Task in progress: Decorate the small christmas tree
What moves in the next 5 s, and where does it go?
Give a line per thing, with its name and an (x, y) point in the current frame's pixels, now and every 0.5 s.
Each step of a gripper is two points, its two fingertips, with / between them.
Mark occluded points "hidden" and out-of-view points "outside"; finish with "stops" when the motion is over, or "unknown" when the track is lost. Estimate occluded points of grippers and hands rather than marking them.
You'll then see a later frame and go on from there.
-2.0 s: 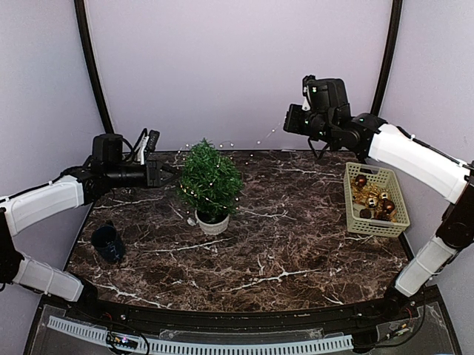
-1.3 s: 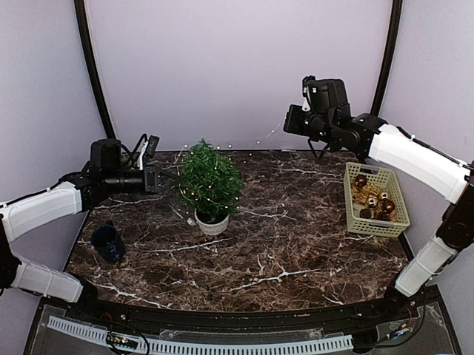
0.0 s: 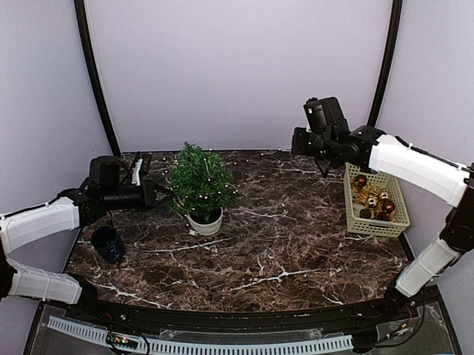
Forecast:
string of fairy lights: (210, 181) (211, 183) (207, 187) (203, 187) stops
robot's left gripper: (173, 195)/(174, 194) (173, 196)/(174, 196) (174, 197)/(174, 196) (164, 194)/(172, 191) (145, 179)/(158, 181) (190, 179)/(195, 187) (206, 183)/(209, 189) (210, 186)/(213, 192) (212, 188)/(213, 189) (200, 189)/(201, 189) (198, 186)/(198, 186)
robot's right gripper: (300, 139)/(300, 139) (305, 152)/(306, 152) (282, 182)/(282, 182) (254, 187)/(255, 187) (225, 188)/(225, 188) (210, 187)/(210, 186) (208, 185)/(209, 185) (208, 184)/(208, 184) (208, 182)/(213, 179) (213, 176)/(225, 172) (200, 183)/(210, 181)

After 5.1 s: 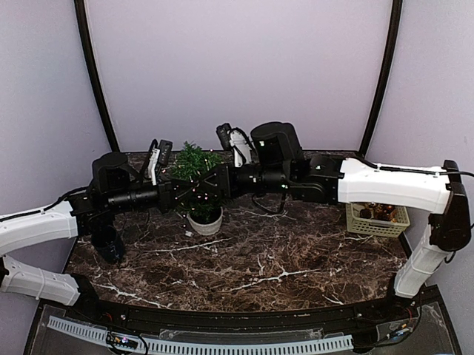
robot's left gripper: (198, 186)/(198, 187) (196, 188)/(196, 188) (187, 187)/(187, 187) (190, 185)/(191, 185) (189, 182)/(190, 182) (192, 182)/(192, 182) (193, 185)/(194, 185) (192, 186)/(195, 186) (181, 184)/(192, 182) (165, 177)/(180, 173) (155, 166)/(173, 161)
robot's right gripper: (199, 181)/(208, 179) (197, 181)/(197, 181) (191, 165)/(191, 164) (195, 163)/(195, 163) (194, 160)/(194, 159) (195, 160)/(195, 159) (195, 163)/(195, 162) (196, 164)/(196, 164) (197, 165)/(201, 162) (199, 151)/(211, 144) (220, 146)/(236, 139)

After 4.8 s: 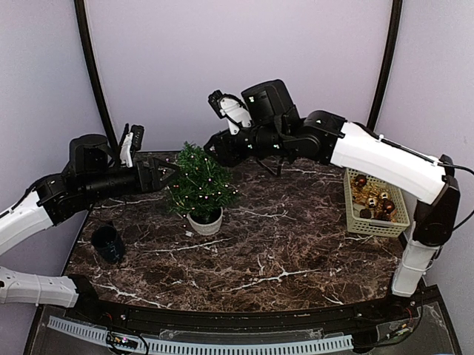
pale green ornament basket: (375, 201) (375, 201) (375, 201) (375, 201) (334, 213) (308, 214) stops
gold gift box ornament: (372, 191) (372, 191) hidden hidden hidden hidden hidden hidden (320, 203) (296, 194) (262, 180)
gold star tree topper: (361, 196) (361, 196) (361, 196) (361, 196) hidden (311, 203) stops
robot's left gripper: (161, 172)/(178, 168) (129, 153)/(149, 149) (114, 167)/(135, 164) (113, 174)/(134, 172) (112, 173)/(133, 171) (113, 174)/(134, 171) (112, 173)/(134, 171) (113, 173)/(134, 171) (113, 173)/(134, 171) (114, 172)/(134, 170) (128, 170)/(144, 170)
robot's right gripper: (206, 149)/(221, 141) (292, 142)/(309, 143) (359, 185)/(372, 191) (360, 208)/(371, 213) (308, 216)/(319, 219) (286, 200)/(301, 204) (313, 199)/(325, 200) (314, 204)/(322, 202) (321, 201)/(323, 200) (327, 187)/(327, 186) (281, 165)/(281, 165)

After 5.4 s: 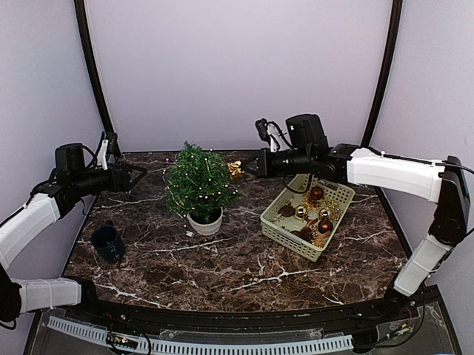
gold gift box ornament: (236, 169) (224, 173) (222, 176) (222, 172) stops
gold star tree topper: (311, 203) (311, 203) (311, 203) (311, 203) (311, 203) (311, 203) (310, 203) (307, 203) (303, 202) (300, 200) (304, 193)
robot's right gripper: (242, 167)/(242, 167) (227, 170)/(227, 170) (225, 177)/(226, 177) (228, 169)/(235, 169) (237, 170)/(245, 170) (294, 174)/(305, 175) (316, 198)/(326, 199) (297, 201)/(316, 201) (296, 202)/(307, 203) (299, 207)/(299, 207) (302, 197)/(302, 197)

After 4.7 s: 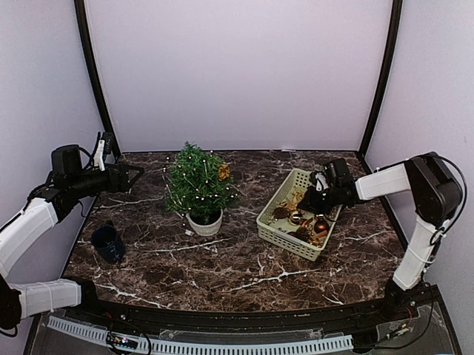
gold star tree topper: (300, 199) (308, 188) (314, 171) (299, 172) (276, 179) (262, 181) (250, 183) (237, 176) (217, 145) (210, 137) (205, 128)
robot's left gripper: (127, 169)/(143, 170) (127, 169)/(142, 170) (126, 152)/(142, 154) (183, 146)/(196, 155) (226, 156)/(237, 163) (245, 175)/(254, 179) (250, 180)/(250, 180) (232, 163)/(233, 163) (209, 135)/(209, 135) (201, 128)/(202, 128) (194, 132)/(200, 131)
robot's right gripper: (299, 206)/(299, 206) (303, 192)/(304, 192) (322, 168)/(323, 168) (311, 168)/(311, 168) (287, 173)/(287, 173) (266, 179)/(266, 179) (260, 184)/(260, 184) (255, 168)/(256, 166) (251, 153)/(253, 153) (211, 151)/(212, 151) (206, 135)/(206, 135)

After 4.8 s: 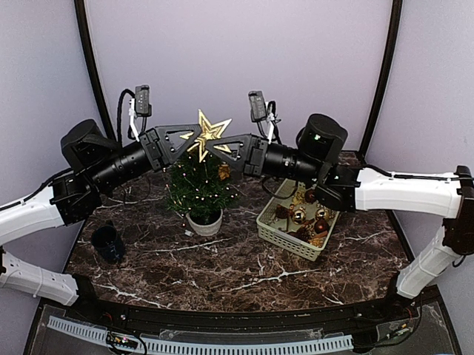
gold star tree topper: (207, 135) (199, 112) (199, 143) (198, 153) (198, 157) (190, 145) (171, 119) (176, 123) (177, 123) stops
robot's left gripper: (199, 129)/(200, 129) (161, 120)/(175, 119) (183, 143)/(188, 149) (187, 150)/(186, 154) (194, 158)/(193, 160) (180, 136)/(181, 137) (167, 121)/(168, 121) (171, 124)/(171, 124) (173, 121)/(173, 121) (176, 126)/(176, 126) (176, 125)/(177, 126)
robot's right gripper: (207, 145)/(207, 145) (201, 115)/(202, 115) (203, 150)/(204, 150) (202, 159)/(202, 159) (201, 166)/(202, 166) (212, 168)/(225, 161) (231, 138)/(246, 134) stops

